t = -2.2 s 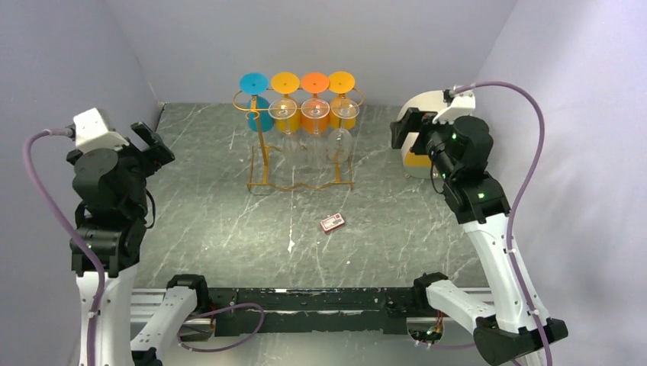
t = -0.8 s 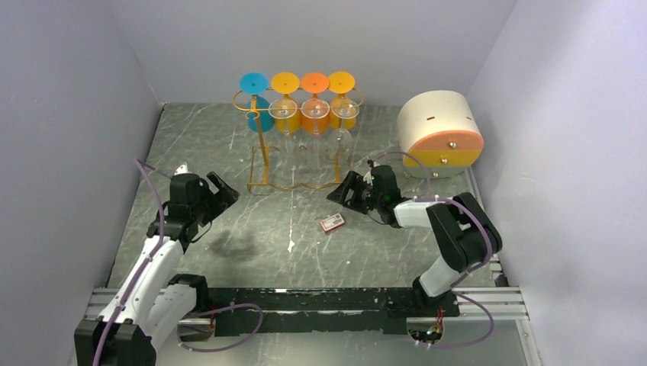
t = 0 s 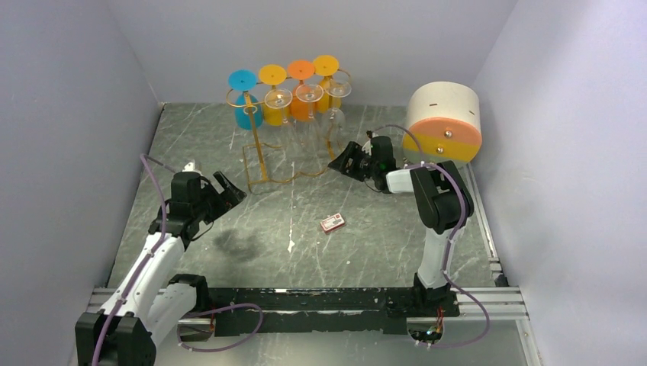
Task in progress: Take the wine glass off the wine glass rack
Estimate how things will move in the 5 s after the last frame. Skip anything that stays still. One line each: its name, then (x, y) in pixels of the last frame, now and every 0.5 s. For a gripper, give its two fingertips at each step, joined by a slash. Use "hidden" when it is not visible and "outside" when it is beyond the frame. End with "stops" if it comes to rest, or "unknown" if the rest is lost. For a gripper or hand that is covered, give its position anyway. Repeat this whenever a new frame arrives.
small red and white box: (332, 222) (332, 222) (331, 223) (330, 226) (306, 232) (267, 237) (250, 239) (247, 239) (229, 241) (219, 243) (219, 243)
robot's left gripper: (225, 209)/(245, 194) (226, 208)/(246, 195) (221, 209)/(242, 196) (207, 207)/(230, 192) (193, 205)/(217, 189) (188, 205)/(212, 188) (255, 213)/(274, 208) (273, 238)/(297, 235) (236, 233)/(260, 220) (229, 223)/(253, 210) (218, 209)/(242, 198)
robot's right gripper: (330, 165)/(342, 171) (335, 177)/(351, 181) (326, 204)/(343, 206) (323, 207)/(345, 205) (317, 222)/(336, 223) (249, 242)/(263, 242) (312, 191)/(337, 195) (352, 180)/(382, 186) (356, 136)/(385, 144) (346, 104)/(367, 114) (344, 90)/(360, 101)

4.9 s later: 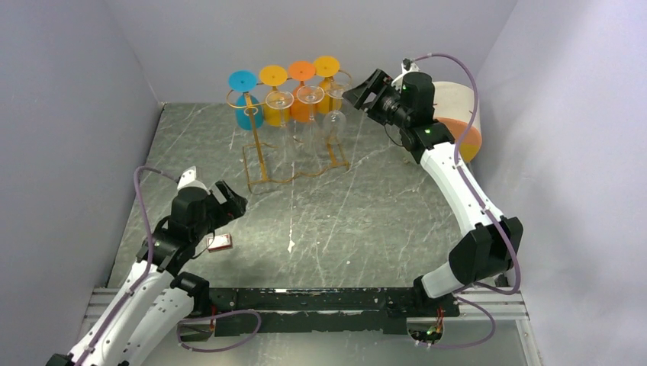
robot's left gripper: (220, 211)/(244, 200) (208, 196)/(235, 187) (208, 197)/(236, 189) (209, 197)/(236, 190) (209, 197)/(236, 190) (208, 198)/(236, 190) (208, 198)/(236, 190) (207, 198)/(235, 190) (204, 199)/(232, 190) (200, 205)/(228, 194) (197, 204)/(225, 194)
robot's right gripper: (345, 94)/(362, 105) (341, 87)/(351, 97) (345, 85)/(350, 90) (346, 85)/(348, 87) (349, 85)/(350, 86) (349, 83)/(350, 84) (345, 86)/(347, 87) (343, 89)/(344, 90) (346, 88)/(346, 89) (347, 88)/(348, 89) (351, 92)/(352, 93)

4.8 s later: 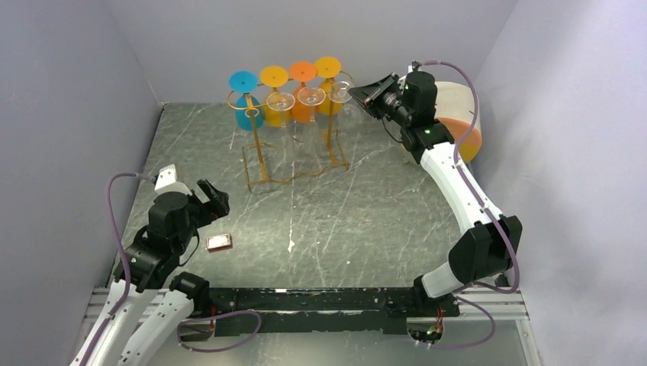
clear wine glass: (346, 109) (345, 111) (346, 110) (347, 110) (346, 113) (344, 119) (338, 148) (329, 170) (321, 191) (320, 199) (320, 205)
robot's left gripper: (198, 204)/(225, 194) (196, 204)/(224, 194) (197, 204)/(225, 194) (197, 204)/(225, 194) (199, 204)/(226, 194) (200, 205)/(228, 195) (208, 200)/(236, 193) (237, 200)/(258, 197) (266, 202)/(280, 203) (301, 212)/(309, 214) (309, 208)/(313, 210)
robot's right gripper: (351, 91)/(352, 91) (350, 91)/(351, 92) (353, 90)/(353, 91) (353, 90)/(354, 91) (353, 93)/(353, 94) (352, 100)/(352, 101) (351, 132)/(351, 133) (338, 172)/(339, 173) (329, 186)/(330, 186) (326, 193)/(326, 193) (325, 200)/(326, 199)

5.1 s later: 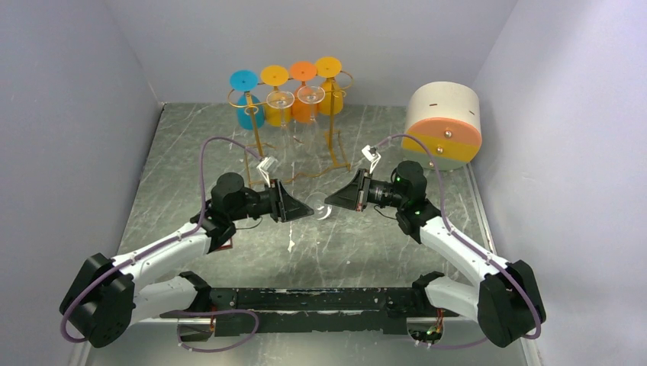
clear wine glass: (320, 206) (317, 207) (313, 210) (305, 215) (302, 224) (305, 233) (310, 237) (314, 240) (316, 240) (317, 238) (325, 231)
robot's left gripper: (310, 210)/(313, 212) (313, 210)/(314, 210) (307, 214)/(308, 215) (297, 227)/(298, 228) (297, 244)/(297, 245) (290, 261)/(290, 262) (289, 265)/(288, 266) (286, 266)/(286, 268) (286, 266)/(286, 267) (286, 265)/(285, 267) (284, 240)/(282, 270)
robot's right gripper: (325, 200)/(326, 199) (324, 202)/(325, 201) (327, 196)/(330, 194) (333, 191)/(341, 191) (341, 198)/(354, 198) (328, 206)/(337, 206) (324, 216)/(325, 213) (324, 225)/(323, 221) stops

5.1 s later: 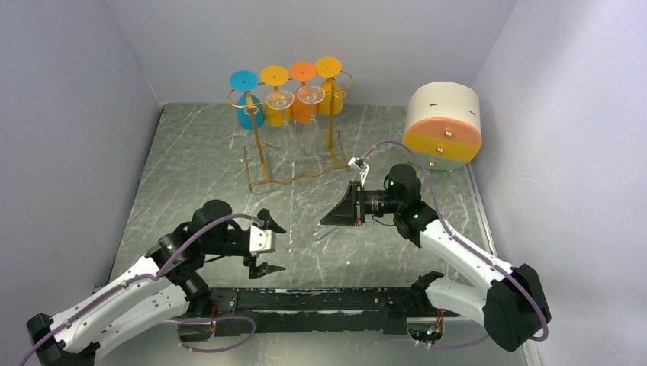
clear wine glass: (328, 228) (346, 208) (368, 192) (379, 181) (382, 174) (383, 171) (383, 168) stops
robot's left gripper: (285, 232)/(285, 267) (265, 206)/(281, 236) (225, 194)/(256, 201) (224, 196)/(255, 202) stops
robot's right gripper: (322, 220)/(322, 220) (341, 199)/(342, 199) (371, 182)/(373, 183) (378, 175)/(380, 175) (378, 166)/(379, 166) (378, 167)/(380, 167) (375, 160)/(377, 160) (369, 156)/(380, 155) (371, 144)/(384, 144) (346, 135)/(354, 139) (322, 113)/(330, 117)

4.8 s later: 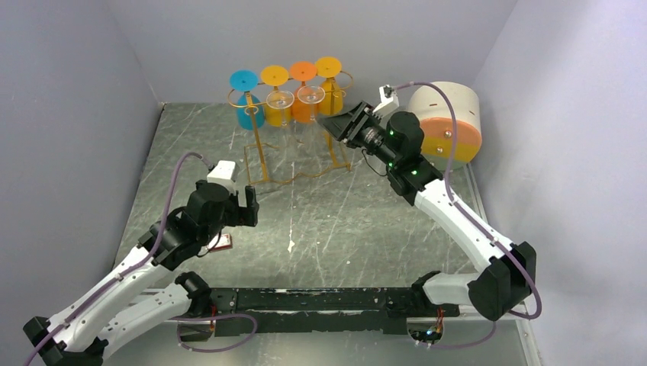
robot's right gripper: (321, 119)/(329, 122) (320, 102)/(329, 109) (315, 94)/(322, 100) (316, 93)/(319, 96) (317, 93)/(320, 96) (320, 90)/(323, 93) (319, 90)/(321, 92) (320, 90)/(321, 90) (325, 86)/(326, 87) (322, 88)/(322, 89) (322, 94)/(323, 94)

